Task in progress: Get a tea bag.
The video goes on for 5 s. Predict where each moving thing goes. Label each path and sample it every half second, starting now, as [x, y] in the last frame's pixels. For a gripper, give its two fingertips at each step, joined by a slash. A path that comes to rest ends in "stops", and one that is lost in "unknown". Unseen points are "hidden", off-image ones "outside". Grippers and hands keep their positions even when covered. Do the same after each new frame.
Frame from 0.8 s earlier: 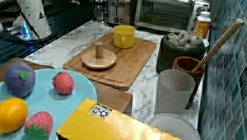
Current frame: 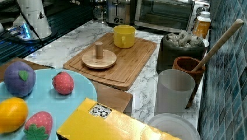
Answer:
grey tea bag: [191, 40] [191, 40] [191, 40] [191, 40] [191, 40] [191, 40] [191, 40] [191, 39] [190, 38] [188, 32] [182, 21]
black robot gripper: outside outside [165, 13]/[190, 8] [164, 19]/[188, 16] [163, 25]/[187, 23] [163, 30]/[186, 30] [167, 29]/[188, 30] [174, 30]/[190, 31] [185, 33]/[191, 33] [186, 28]/[189, 28] [181, 17]/[183, 17]

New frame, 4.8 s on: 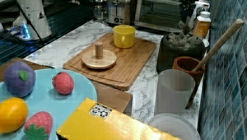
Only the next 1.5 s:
grey tea bag: [186, 26] [177, 14] [164, 7] [145, 7]
black robot gripper: [184, 22]/[187, 22] [176, 9]/[178, 9] [163, 2]/[165, 1] [143, 1]/[146, 1]

